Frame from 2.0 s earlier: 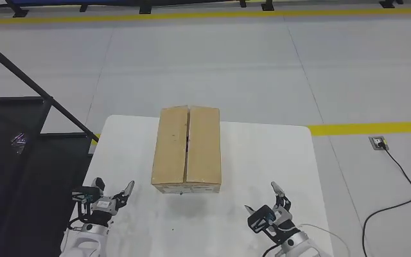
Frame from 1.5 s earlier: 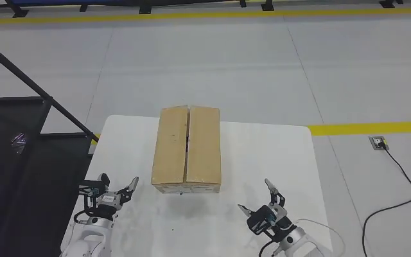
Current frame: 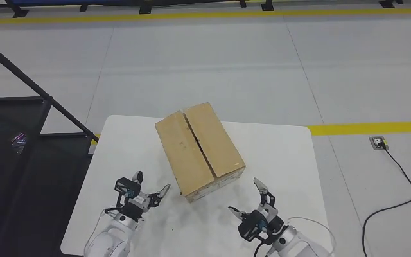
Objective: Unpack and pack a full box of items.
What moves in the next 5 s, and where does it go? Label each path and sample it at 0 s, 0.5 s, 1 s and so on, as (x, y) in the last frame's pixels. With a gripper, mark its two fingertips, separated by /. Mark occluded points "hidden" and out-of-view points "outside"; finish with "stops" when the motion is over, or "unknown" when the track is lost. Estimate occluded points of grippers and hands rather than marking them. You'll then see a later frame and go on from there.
brown cardboard box: (200, 152) (202, 152) (204, 151) (204, 151) (204, 151) (204, 151) (204, 151) (204, 151) (204, 154) (206, 161) (208, 166)
robot's left gripper: (138, 171)/(171, 186) (163, 173)/(192, 195) (178, 176)/(206, 205) (121, 161)/(156, 173) (112, 159)/(146, 168) (112, 156)/(148, 162) (111, 158)/(147, 162) (112, 158)/(148, 163) (106, 155)/(142, 158) (99, 152)/(136, 153) (117, 145)/(151, 152)
robot's right gripper: (228, 210)/(258, 177) (233, 208)/(264, 177) (234, 207)/(267, 176) (221, 204)/(249, 172) (213, 202)/(236, 171) (218, 192)/(224, 180) (216, 182)/(222, 175) (207, 178)/(216, 173) (212, 176)/(212, 175) (218, 189)/(218, 189) (225, 198)/(226, 196)

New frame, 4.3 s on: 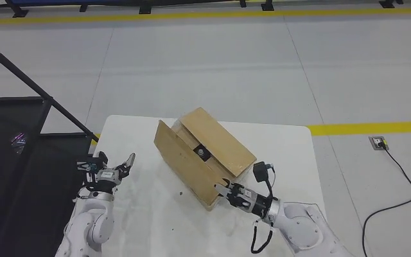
brown cardboard box: (205, 158) (208, 165) (209, 166) (211, 168) (214, 170) (216, 169) (217, 167) (219, 168) stops
small dark bottle with white cap: (200, 154) (204, 161) hidden hidden hidden hidden hidden hidden hidden hidden hidden
clear packing tape strip: (177, 122) (179, 126) (179, 125) (180, 127) (180, 132) (180, 134) (180, 136) (180, 139) stops
robot's left gripper: (99, 154)/(136, 154) (109, 148)/(145, 153) (125, 142)/(158, 152) (132, 144)/(164, 158) (138, 149)/(168, 166) (141, 150)/(171, 167) (141, 153)/(171, 171) (146, 158)/(176, 179) (154, 164)/(181, 189) (142, 158)/(172, 176) (153, 162)/(180, 186)
robot's right gripper: (214, 185)/(214, 185) (223, 196)/(224, 196) (231, 206)/(238, 188) (252, 208)/(269, 183) (237, 226)/(262, 200) (236, 218)/(267, 199) (241, 213)/(271, 194) (257, 201)/(285, 185) stops

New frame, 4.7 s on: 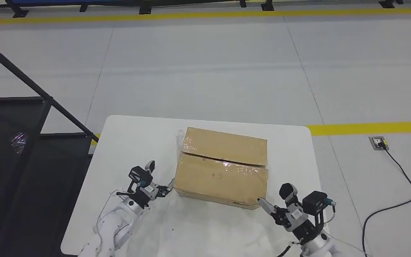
brown cardboard box: (222, 168) (222, 168) (222, 168) (222, 168) (222, 168) (222, 168) (222, 168) (222, 168) (222, 168) (221, 173) (220, 177)
clear packing tape strip: (180, 141) (180, 142) (180, 143) (174, 143) (162, 152) (157, 164) (156, 168) stops
robot's left gripper: (151, 160)/(180, 181) (139, 157)/(170, 176) (152, 143)/(181, 162) (155, 136)/(185, 152) (136, 141)/(168, 154) (131, 156)/(164, 171) (127, 162)/(160, 180) (109, 162)/(145, 178) (115, 160)/(152, 175) (135, 158)/(168, 185) (151, 177)/(175, 212)
robot's right gripper: (257, 201)/(285, 185) (257, 201)/(285, 185) (257, 201)/(285, 185) (257, 201)/(285, 185) (257, 201)/(285, 185) (257, 201)/(285, 185) (262, 195)/(287, 181) (270, 176)/(274, 165) (273, 194)/(263, 172) (259, 249)/(247, 204) outside/(236, 222)

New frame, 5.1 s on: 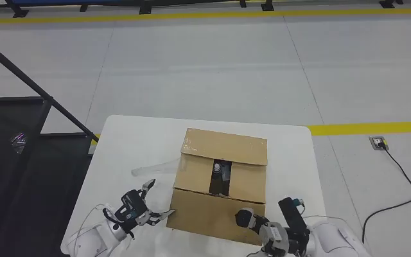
brown cardboard box: (220, 178) (220, 178) (220, 178) (220, 176) (220, 174) (220, 173) (220, 171) stops
clear packing tape strip: (155, 168) (155, 168) (155, 168) (155, 168) (155, 168) (155, 168) (155, 168) (155, 168) (155, 168) (153, 165) (146, 163)
robot's left gripper: (152, 177)/(176, 212) (151, 176)/(175, 210) (153, 176)/(177, 211) (153, 177)/(176, 212) (153, 177)/(176, 212) (155, 179)/(177, 214) (134, 168)/(163, 199) (126, 167)/(158, 195) (128, 170)/(160, 200) (141, 163)/(174, 192) (122, 153)/(159, 171)
robot's right gripper: outside/(237, 213) (260, 216)/(244, 186) (259, 169)/(244, 175) (255, 149)/(248, 162) (262, 114)/(255, 129) (248, 105)/(254, 121) (228, 125)/(225, 134) (204, 152)/(215, 166) (201, 141)/(207, 158) (177, 141)/(184, 152) (160, 154)/(164, 159)

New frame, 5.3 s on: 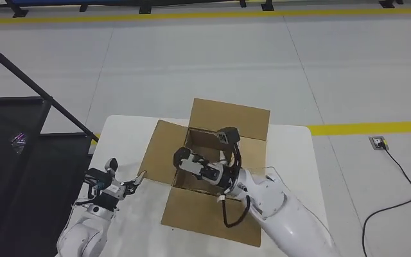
clear packing tape strip: (141, 163) (143, 161) (146, 160) (147, 160) (149, 160) (149, 160) (149, 160) (151, 161) stops
robot's left gripper: (111, 159)/(147, 172) (114, 163)/(148, 178) (97, 142)/(141, 167) (184, 142)/(212, 180) (198, 146)/(223, 178) (219, 170)/(240, 189) (231, 178)/(248, 187) (236, 171)/(253, 182) (251, 160)/(269, 173) (275, 164)/(299, 179) (280, 169)/(305, 181)
robot's right gripper: (183, 164)/(176, 155) (216, 198)/(204, 169) (240, 222)/(217, 178) (298, 253)/(262, 191) (313, 254)/(276, 196) (315, 241)/(276, 190) (329, 246)/(286, 195) (330, 246)/(286, 195) (349, 252)/(299, 197) (398, 256)/(335, 199) outside/(347, 201)

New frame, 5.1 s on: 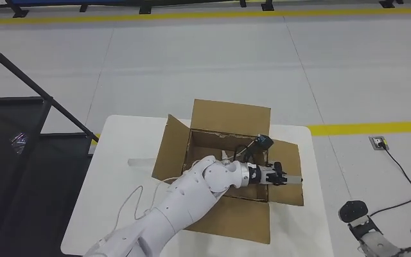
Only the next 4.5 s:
small dark bottle with white cap: hidden hidden (218, 170) hidden hidden hidden hidden hidden (292, 163) (282, 168)
robot's left gripper: (279, 168)/(304, 181) (278, 147)/(297, 161) (210, 128)/(220, 147) (161, 140)/(162, 157) (156, 138)/(157, 149) (143, 140)/(142, 145) stops
robot's right gripper: outside/(347, 201) (361, 246)/(321, 189) (255, 201)/(270, 169) (202, 189)/(237, 161) (194, 191)/(226, 162) (202, 179)/(232, 160) (212, 169)/(221, 163) (235, 153)/(245, 149) (295, 160)/(306, 160) (283, 165)/(293, 164)

